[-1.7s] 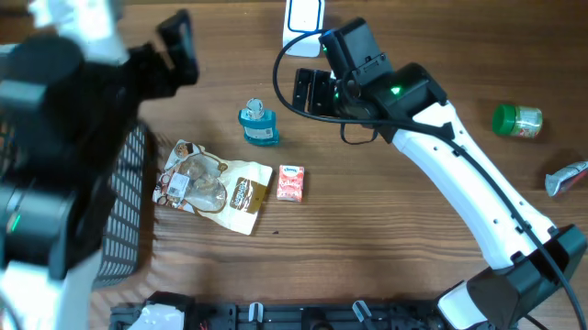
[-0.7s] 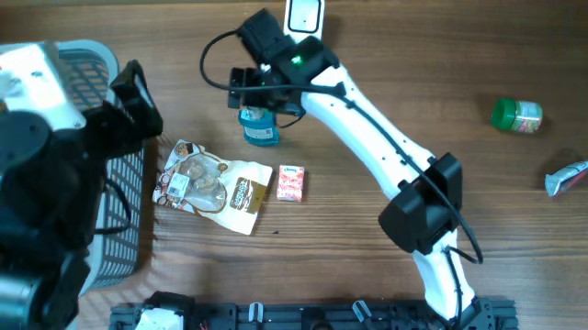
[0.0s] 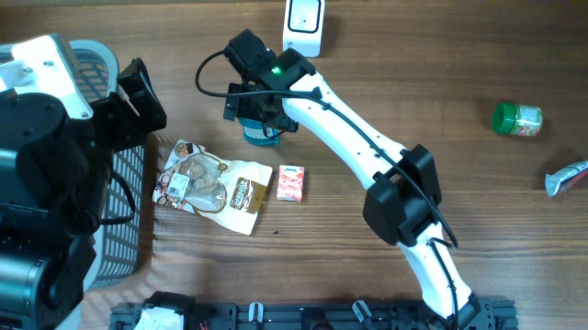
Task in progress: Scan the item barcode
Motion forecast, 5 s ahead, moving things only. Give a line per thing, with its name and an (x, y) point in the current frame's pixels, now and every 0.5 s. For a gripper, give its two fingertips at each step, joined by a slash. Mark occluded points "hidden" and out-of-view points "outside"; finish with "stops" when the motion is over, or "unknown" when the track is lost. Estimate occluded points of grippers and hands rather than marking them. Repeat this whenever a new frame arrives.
blue mouthwash bottle: (259, 125) (259, 125) (277, 129) (311, 155) (326, 167) (326, 167) (326, 167) (326, 167) (326, 167) (330, 165) (334, 163)
red tissue pack: (290, 183) (290, 183) (290, 183) (287, 191) stops
robot's left gripper: (67, 86)/(139, 64) (67, 87)/(139, 65) (67, 87)/(139, 65) (67, 87)/(139, 66) (71, 86)/(142, 64) (66, 86)/(138, 64) (78, 80)/(147, 57) (79, 81)/(147, 58) (79, 83)/(147, 60) stops
robot's right gripper: (234, 114)/(278, 123) (240, 119)/(274, 121) (262, 132)/(307, 126) (266, 125)/(309, 115) (294, 133)/(336, 116) (362, 107)/(428, 99) (360, 114)/(412, 115) (331, 179)/(372, 164) (337, 193)/(366, 179) (341, 198)/(359, 188) (345, 191)/(356, 186)

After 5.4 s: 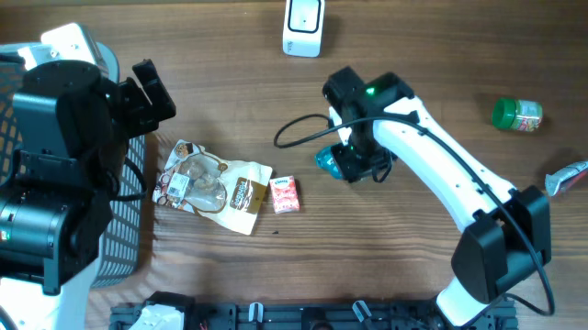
blue mouthwash bottle: (337, 161) (334, 156) (332, 151) (330, 149) (329, 149) (328, 144) (328, 147) (327, 148) (331, 149) (308, 140) (285, 130)
robot's right gripper: (350, 178)/(363, 174) (346, 164)/(359, 160) (336, 149)/(349, 146) (333, 144)/(346, 140) (331, 141)/(344, 137) (327, 122)/(344, 118) (309, 140)/(344, 112) (310, 150)/(341, 124) (316, 147)/(343, 130) (290, 142)/(324, 147) (272, 128)/(300, 150)

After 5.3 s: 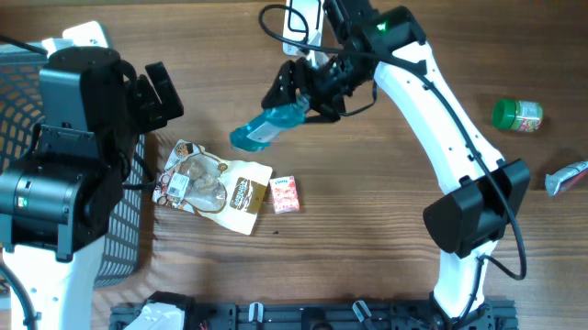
blue mouthwash bottle: (271, 124) (269, 32) (289, 5) (276, 6) (272, 10) (267, 15) (276, 31) (284, 46) (299, 60) (321, 71) (326, 88)
robot's left gripper: (92, 92)/(158, 72) (93, 94)/(159, 73) (95, 113)/(160, 95) (95, 114)/(160, 96) (95, 115)/(161, 97) (95, 116)/(161, 97) (94, 116)/(159, 97) (92, 114)/(158, 96) (90, 111)/(156, 92) stops
robot's right gripper: (266, 106)/(293, 121) (267, 17)/(295, 4) outside outside outside outside (261, 24)/(265, 26) (265, 30)/(279, 35) (303, 28)/(336, 24) (308, 46)/(339, 41) (311, 61)/(341, 58)

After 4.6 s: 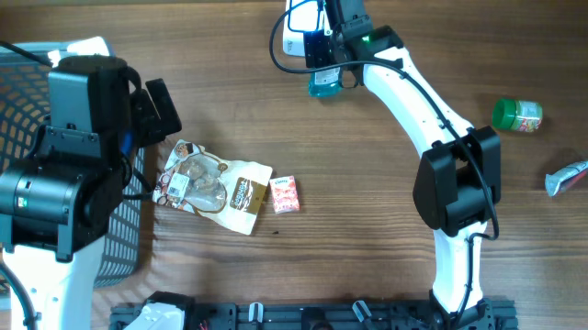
blue mouthwash bottle: (324, 72) (326, 90) (327, 99) (327, 100) (324, 102) (321, 103) (295, 113) (290, 144) (261, 141) (275, 134) (262, 111)
robot's right gripper: (309, 48)/(340, 43) (309, 61)/(342, 58) (309, 67)/(350, 62) (312, 128)/(353, 127) (304, 124)/(343, 125) (311, 126)/(341, 126) (280, 134)/(308, 139) (268, 143)/(293, 166) (249, 129)/(267, 162) (259, 126)/(279, 155) (250, 93)/(264, 128)

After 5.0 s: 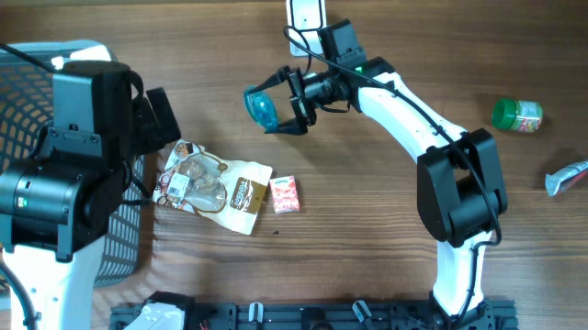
blue mouthwash bottle: (261, 109) (283, 121) (325, 138) (331, 146) (336, 153) (339, 159) (339, 159) (338, 159) (334, 141) (331, 105) (320, 69)
robot's left gripper: (89, 121)/(156, 102) (90, 124)/(156, 106) (90, 126)/(156, 108) (90, 126)/(157, 108) (90, 127)/(157, 109) (93, 133)/(159, 116) stops
robot's right gripper: (251, 95)/(265, 129) (271, 107)/(285, 140) (338, 115)/(353, 143) (344, 126)/(371, 145) (340, 128)/(377, 147) (318, 172)/(356, 187) (314, 163)/(352, 179) (324, 160)/(352, 172) (318, 141)/(348, 150) (316, 101)/(347, 106) (309, 41)/(340, 50)

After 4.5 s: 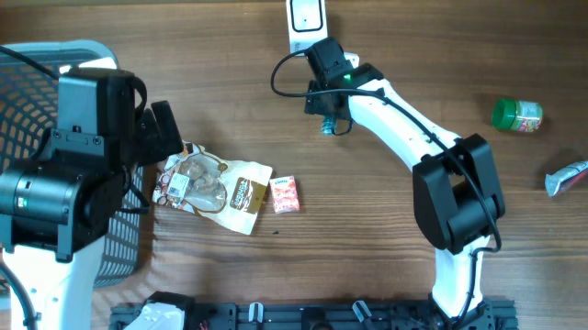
blue mouthwash bottle: (331, 105) (320, 69) (310, 33) (299, 33) (297, 28) (297, 22) (302, 33) (306, 39) (323, 44) (416, 54) (533, 112)
robot's right gripper: (316, 101)/(347, 106) (309, 41)/(340, 50) (297, 32)/(323, 45) (282, 33)/(306, 48) (285, 19)/(307, 40) (285, 20)/(304, 42) (289, 27)/(314, 43) (290, 33)/(320, 37) (295, 49)/(325, 50) (415, 45)/(446, 63) (530, 122)/(551, 148)

